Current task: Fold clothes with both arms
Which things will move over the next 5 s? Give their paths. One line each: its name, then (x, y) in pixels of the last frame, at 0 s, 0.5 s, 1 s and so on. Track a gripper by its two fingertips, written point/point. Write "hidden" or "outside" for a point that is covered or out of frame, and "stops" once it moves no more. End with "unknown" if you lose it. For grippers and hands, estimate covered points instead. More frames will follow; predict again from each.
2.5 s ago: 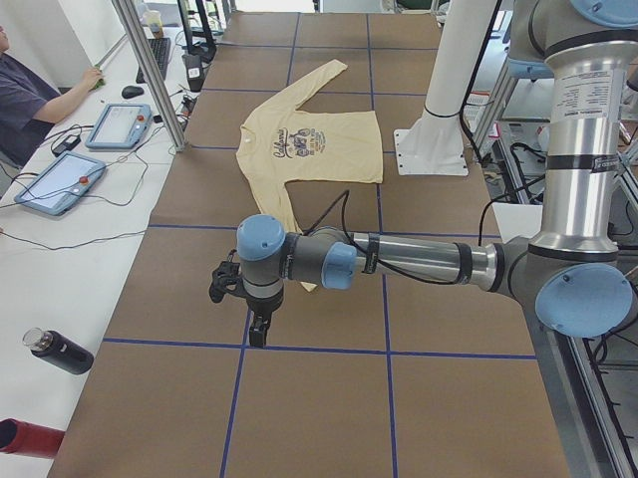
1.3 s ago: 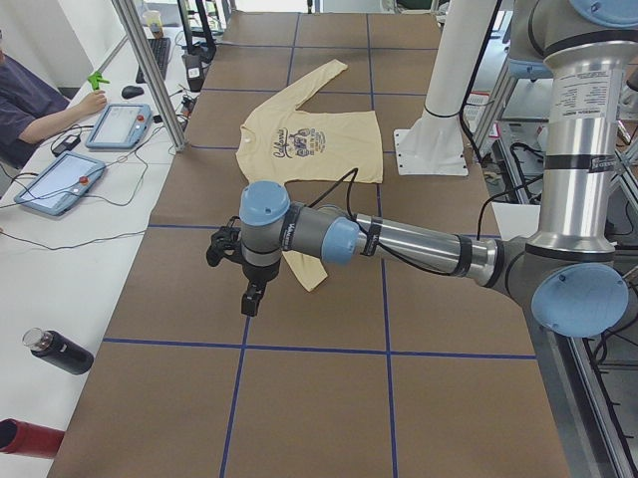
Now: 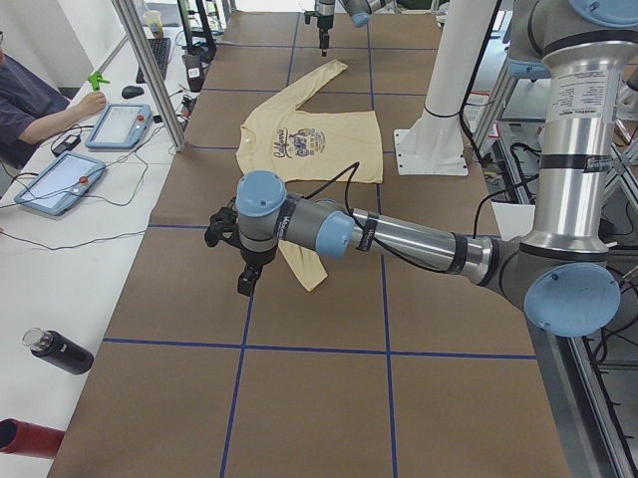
robot's right gripper: (325, 55)/(322, 48) (332, 62)/(330, 54) (336, 62)/(334, 54) (337, 65)/(335, 56) (338, 66)/(336, 58) (338, 66)/(337, 59) (338, 66)/(337, 62) (338, 66)/(338, 65) (335, 61)/(335, 61) (328, 59)/(328, 59) (308, 62)/(308, 62)

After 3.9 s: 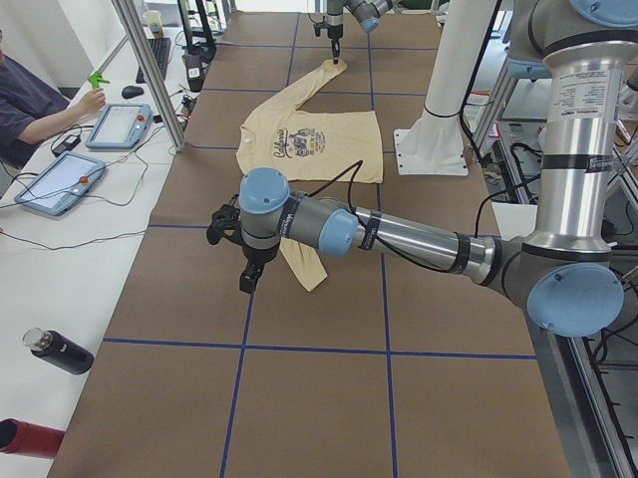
robot's left gripper: (252, 287)/(267, 256) (253, 286)/(268, 255) (252, 286)/(267, 255) (252, 286)/(267, 255) (250, 289)/(265, 257) (249, 290)/(263, 258) (247, 289)/(260, 257) (245, 291)/(258, 259) (242, 291)/(255, 258) (242, 289)/(254, 256) (244, 283)/(252, 250)
robot's right gripper: (336, 62)/(336, 62) (330, 59)/(330, 59) (312, 61)/(312, 61) (293, 60)/(293, 60) (275, 62)/(276, 62) (260, 89)/(260, 89) (265, 114)/(265, 114) (260, 130)/(260, 130) (254, 141)/(257, 138) (253, 141)/(259, 135) (258, 136)/(265, 128)

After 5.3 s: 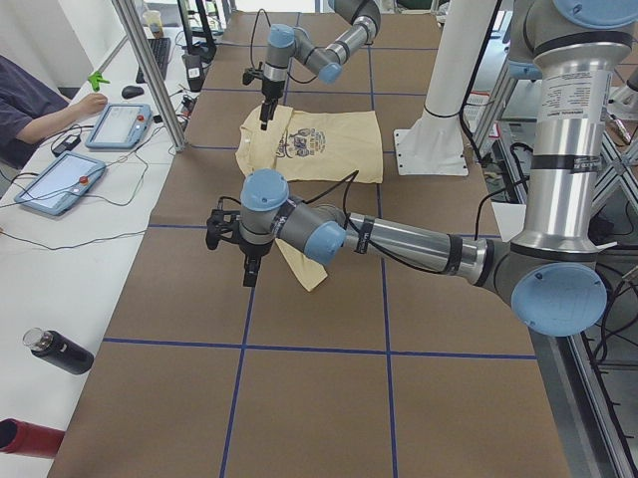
robot's left gripper: (250, 281)/(255, 250) (276, 279)/(277, 250) (299, 281)/(297, 255) (309, 288)/(307, 263) (314, 292)/(312, 269) (315, 292)/(314, 273) (315, 287)/(314, 276) (316, 276)/(316, 275) (324, 245)/(324, 244) (300, 194)/(300, 193) (280, 140)/(280, 139)
robot's right gripper: (266, 130)/(272, 120) (283, 106)/(286, 95) (297, 82)/(297, 69) (303, 74)/(303, 62) (304, 74)/(304, 62) (304, 74)/(304, 62) (304, 74)/(304, 62) (304, 73)/(304, 62) (305, 73)/(306, 61) (312, 70)/(313, 58) (321, 66)/(321, 54)

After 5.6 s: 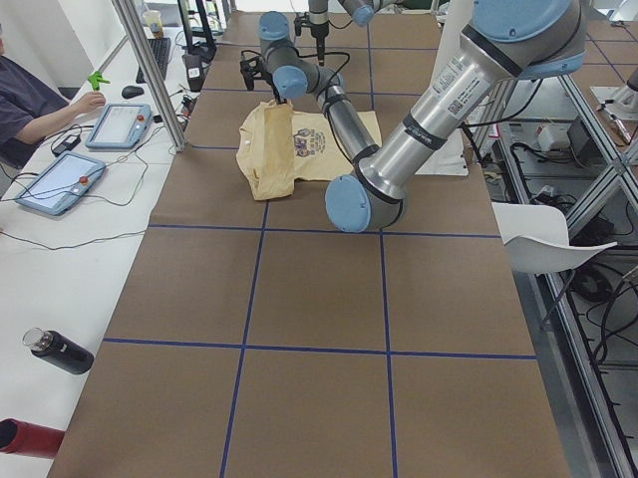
robot's left gripper: (278, 105)/(278, 105) (288, 92)/(288, 92) (290, 83)/(289, 83) (292, 90)/(292, 90) (291, 101)/(291, 101) (303, 107)/(303, 107) (303, 107)/(301, 98) (305, 109)/(301, 87) (315, 123)/(310, 102) (325, 136)/(321, 114) (331, 135)/(326, 113)
robot's right gripper: (323, 66)/(323, 53) (323, 66)/(323, 54) (323, 67)/(323, 54) (323, 67)/(323, 54) (323, 68)/(322, 55) (322, 69)/(322, 57) (321, 70)/(321, 57) (320, 71)/(320, 59) (327, 86)/(328, 76) (347, 106)/(348, 96) (364, 116)/(364, 105)

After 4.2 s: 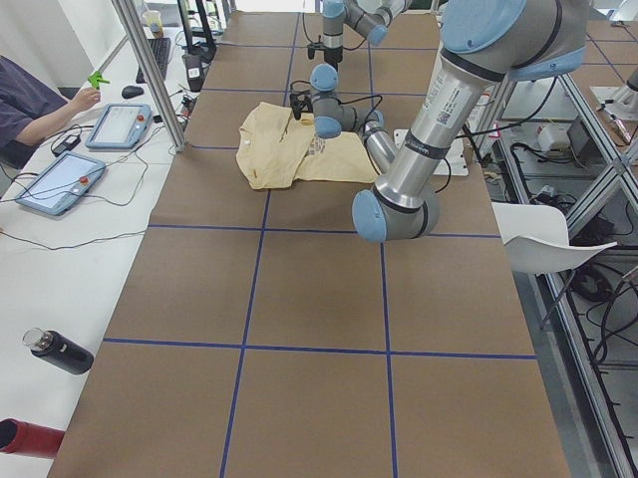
robot's left gripper: (319, 129)/(314, 107) (328, 137)/(323, 115) (332, 133)/(327, 110) (333, 131)/(329, 108) (332, 131)/(328, 109) (332, 131)/(328, 108) (332, 131)/(328, 109) (340, 136)/(336, 113) (365, 166)/(360, 146) (380, 182)/(374, 164) (382, 185)/(377, 169)
robot's right gripper: (333, 92)/(333, 82) (354, 111)/(355, 101) (367, 117)/(367, 106) (370, 118)/(370, 107) (372, 119)/(373, 110) (375, 117)/(375, 113) (375, 115)/(375, 114) (375, 113)/(375, 113) (373, 111)/(373, 111) stops

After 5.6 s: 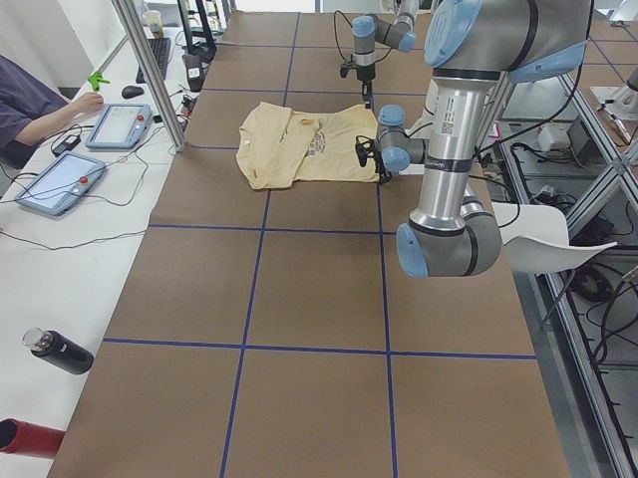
yellow long-sleeved shirt: (307, 145) (307, 145) (307, 144) (312, 142) (313, 142) (307, 142) (299, 142) (290, 142) stops
robot's left gripper: (381, 183)/(378, 173) (379, 177)/(378, 175) (379, 167)/(379, 167) (383, 164)/(383, 163) (395, 159)/(395, 159) (373, 145)/(373, 144) (328, 133)/(328, 132) (290, 143)/(290, 143) (270, 153)/(270, 152) (261, 160)/(261, 159) (254, 168)/(254, 168)
robot's right gripper: (369, 109)/(369, 108) (369, 108)/(369, 108) (368, 107)/(368, 107) (373, 104)/(373, 103) (388, 99)/(388, 99) (360, 90)/(360, 90) (321, 78)/(321, 78) (295, 79)/(296, 79) (282, 89)/(283, 89) (275, 96)/(275, 96) (270, 102)/(271, 102)

